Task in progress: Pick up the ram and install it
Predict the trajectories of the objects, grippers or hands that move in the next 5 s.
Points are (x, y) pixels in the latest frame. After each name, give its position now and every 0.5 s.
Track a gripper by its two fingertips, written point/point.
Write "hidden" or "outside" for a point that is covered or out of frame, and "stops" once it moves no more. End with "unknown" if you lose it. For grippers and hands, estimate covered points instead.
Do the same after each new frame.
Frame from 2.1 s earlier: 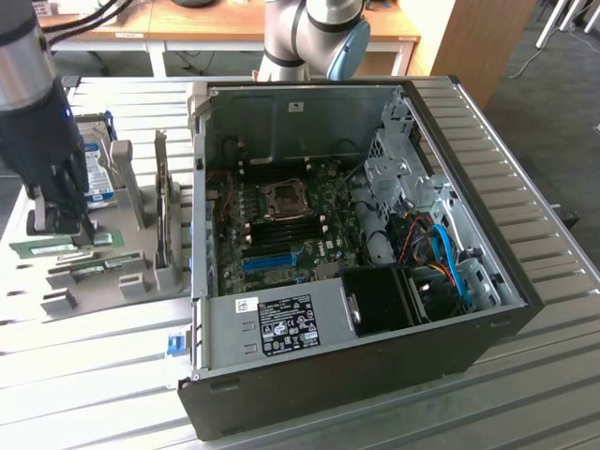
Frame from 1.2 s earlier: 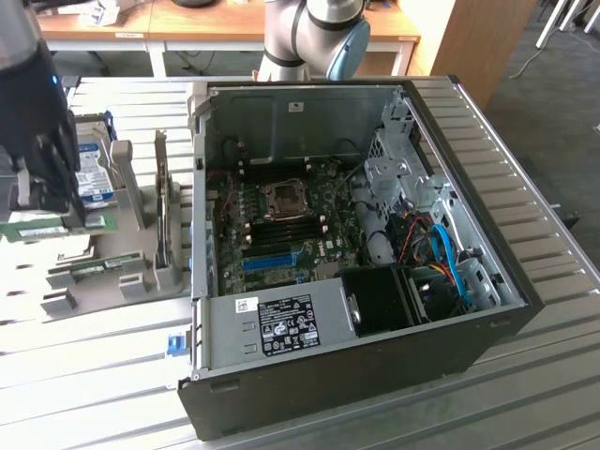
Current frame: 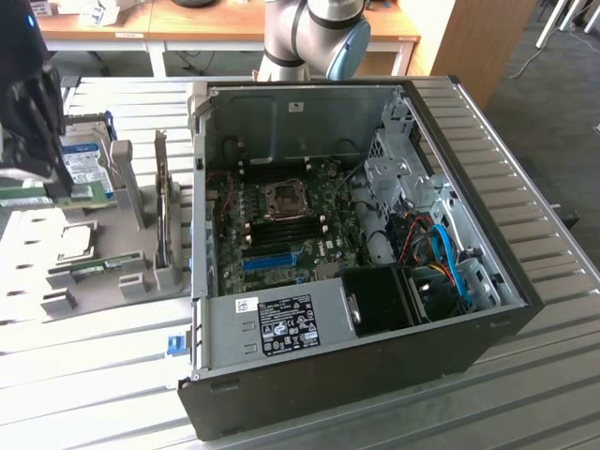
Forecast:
green RAM stick: (39, 196) (32, 182) (26, 170) (23, 166) (25, 165) (30, 164) (42, 163) (57, 162) (71, 161) (85, 160) (100, 159)
black robot gripper: (58, 195)/(60, 190) (51, 180)/(53, 176) (44, 168)/(46, 163) (42, 164)/(44, 159) (44, 163)/(45, 158) (48, 163)/(50, 158) (60, 162)/(62, 157) (75, 161)/(76, 156) (90, 159)/(91, 155) (105, 158)/(106, 153) (119, 157)/(120, 152)

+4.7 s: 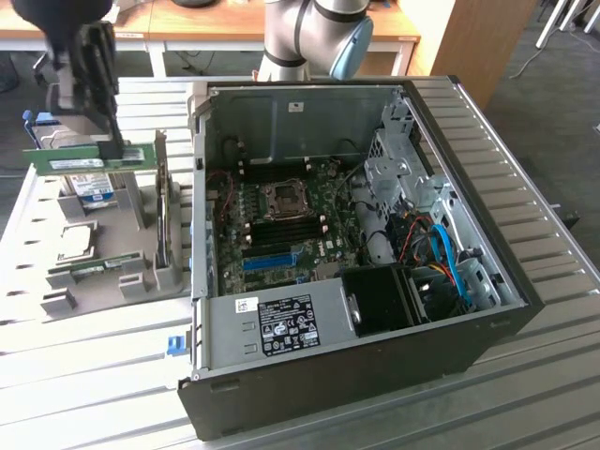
green RAM stick: (91, 159) (106, 158) (120, 157) (135, 156) (150, 154) (165, 153) (180, 152) (195, 151) (210, 150) (224, 148) (237, 147)
black robot gripper: (111, 157)/(112, 153) (125, 157)/(126, 152) (140, 156)/(141, 151) (155, 155)/(155, 150) (169, 153)/(169, 149) (184, 152)/(184, 147) (199, 150)/(199, 146) (214, 149)/(214, 145) (229, 148)/(229, 143) (243, 146)/(243, 142) (257, 145)/(257, 141)

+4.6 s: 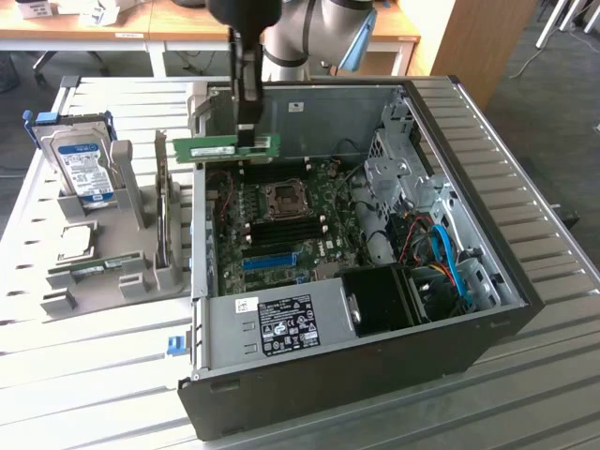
green RAM stick: (227, 148) (240, 147) (253, 146) (267, 145) (279, 144) (289, 143) (295, 143) (294, 140) (293, 135) (291, 129) (291, 125)
black robot gripper: (246, 146)/(246, 142) (259, 145)/(259, 140) (273, 143)/(273, 139) (287, 142)/(287, 138) (300, 141)/(300, 137) (309, 141)/(309, 137) (315, 140)/(315, 136) (314, 137)/(314, 133) (313, 132)/(313, 128) (311, 126)/(311, 122) (310, 123)/(310, 119)

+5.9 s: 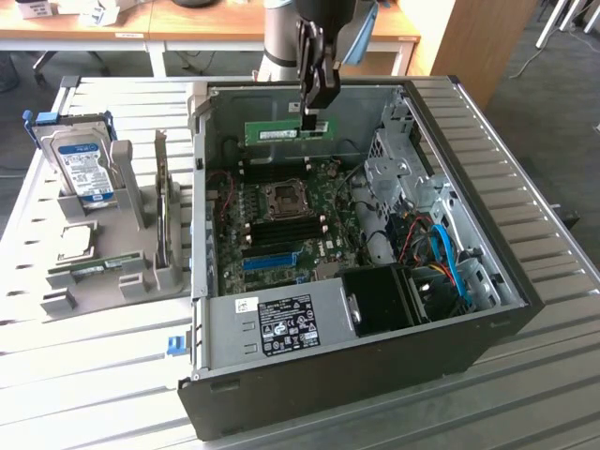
green RAM stick: (290, 132) (289, 139) (289, 145) (288, 151) (288, 157) (287, 163) (287, 168) (287, 174) (286, 180) (286, 185) (286, 190)
black robot gripper: (308, 129)/(308, 126) (308, 136)/(308, 132) (307, 142)/(307, 138) (306, 148)/(306, 145) (306, 155)/(306, 151) (305, 161)/(305, 157) (304, 166)/(304, 163) (303, 172)/(303, 169) (303, 178)/(303, 174) (302, 183)/(302, 180) (302, 189)/(302, 185)

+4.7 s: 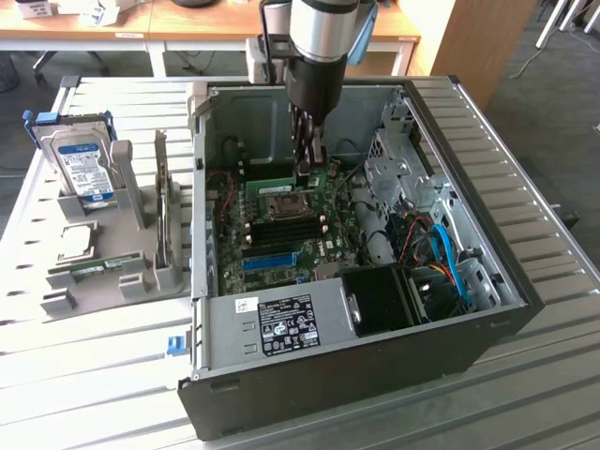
green RAM stick: (286, 188) (285, 192) (285, 197) (285, 202) (284, 207) (284, 210) (284, 213) (285, 215) (286, 217) stops
black robot gripper: (302, 186)/(302, 182) (301, 191)/(301, 187) (301, 196)/(301, 192) (300, 201)/(300, 197) (300, 205)/(300, 202) (300, 209)/(300, 205) (299, 211)/(299, 207) (300, 213)/(300, 209) (301, 215)/(301, 211) stops

